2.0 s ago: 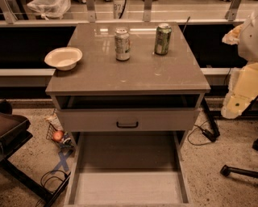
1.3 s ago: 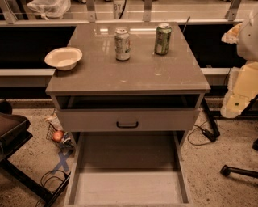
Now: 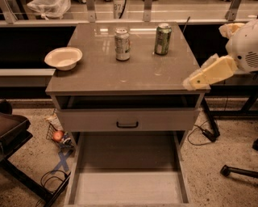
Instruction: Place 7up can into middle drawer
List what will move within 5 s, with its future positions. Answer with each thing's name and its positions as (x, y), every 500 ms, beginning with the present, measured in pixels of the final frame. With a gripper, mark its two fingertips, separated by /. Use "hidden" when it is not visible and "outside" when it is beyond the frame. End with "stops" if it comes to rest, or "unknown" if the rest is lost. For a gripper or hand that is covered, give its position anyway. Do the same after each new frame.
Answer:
silver 7up can: (123, 44) (123, 44) (123, 44) (123, 44) (123, 44) (123, 44) (123, 44) (122, 44) (121, 43) (119, 43) (115, 43)
robot gripper: (185, 85)/(221, 30) (173, 82)/(211, 35) (161, 79)/(202, 40) (144, 74)/(187, 44) (119, 68)/(161, 47) (114, 69)/(155, 48) (106, 68)/(144, 47) (102, 59)/(136, 39) (98, 50)/(129, 30) (98, 48)/(127, 30) (100, 44)/(119, 31)

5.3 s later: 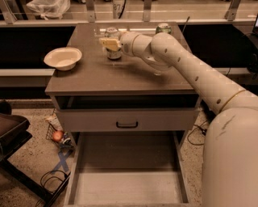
silver 7up can: (113, 43) (110, 44) (109, 39) (109, 32) (116, 26) (120, 44) (118, 77) (115, 106) (113, 116) (111, 125) (115, 144)
robot gripper: (100, 41)/(113, 32) (101, 41)/(109, 32) (100, 36)/(108, 27) (98, 29)/(107, 20) (105, 24)/(115, 13) (108, 44)/(119, 29) (106, 77)/(118, 61) (103, 107)/(114, 91) (102, 117)/(112, 101) (101, 127)/(110, 111) (106, 147)/(115, 130)

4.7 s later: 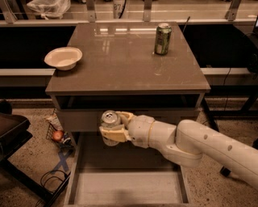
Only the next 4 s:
silver 7up can: (111, 128) (116, 148) (115, 153) (113, 154) (109, 156) (109, 163) (109, 165) stops
robot gripper: (101, 130)/(110, 114) (107, 151)/(116, 134) (107, 155)/(116, 139) (105, 157)/(113, 141) (102, 160)/(110, 145) (102, 166)/(110, 152) (102, 168)/(110, 154) (102, 171)/(110, 152) (103, 181)/(114, 145)

